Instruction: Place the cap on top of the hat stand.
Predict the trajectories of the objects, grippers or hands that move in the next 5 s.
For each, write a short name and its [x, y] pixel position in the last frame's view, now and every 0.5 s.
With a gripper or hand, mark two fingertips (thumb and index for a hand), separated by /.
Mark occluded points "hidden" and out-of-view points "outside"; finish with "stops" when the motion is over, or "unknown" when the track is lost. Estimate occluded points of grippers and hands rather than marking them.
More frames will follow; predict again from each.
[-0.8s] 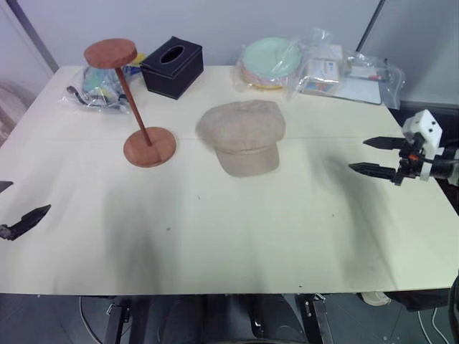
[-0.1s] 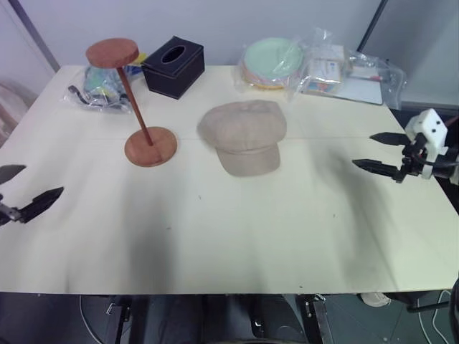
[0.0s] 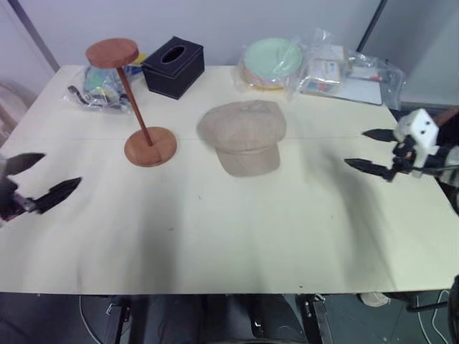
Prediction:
beige cap: [242, 135] [242, 135] [239, 136] [236, 136] [238, 54] [68, 11] [83, 38] [99, 66] [104, 86] [108, 85] [112, 84]
wooden hat stand: [131, 102] [131, 102] [129, 104] [127, 105] [118, 107] [120, 106] [123, 105] [125, 104] [121, 105] [127, 102] [132, 100]
left gripper: [46, 154]/[82, 178] [146, 166]/[165, 204] [153, 163]/[171, 199] [158, 160]/[176, 194] [94, 128]/[125, 156] outside outside outside [104, 111]/[141, 147] [114, 113]/[133, 141] [124, 114]/[125, 136]
right gripper: [361, 133]/[344, 160] [295, 154]/[284, 186] [270, 157]/[264, 182] [252, 156]/[249, 176] [264, 67]/[263, 83] [129, 14]/[133, 30] [173, 46]/[171, 70] [216, 79]/[209, 110] [275, 92]/[263, 129] [287, 85]/[277, 118] [299, 77]/[291, 108]
human hand: outside [399, 119]/[403, 121] [410, 135]/[413, 139] [425, 149]/[427, 155] [426, 144]/[428, 150] [424, 149]/[427, 156] [427, 151]/[430, 158] [429, 153]/[432, 160] outside outside [422, 149]/[425, 156]

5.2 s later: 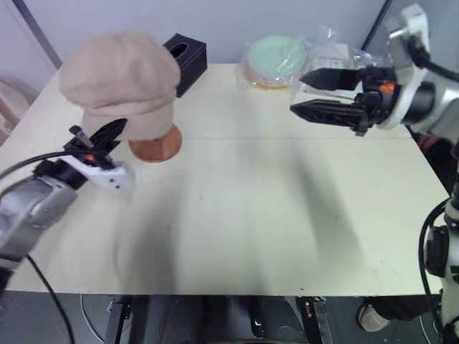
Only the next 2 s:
beige cap: [120, 85] [133, 80] [137, 77] stops
left gripper: [128, 119]/[120, 140] [130, 114]/[121, 134] [131, 109]/[129, 131] [97, 108]/[122, 141] [48, 108]/[92, 143]

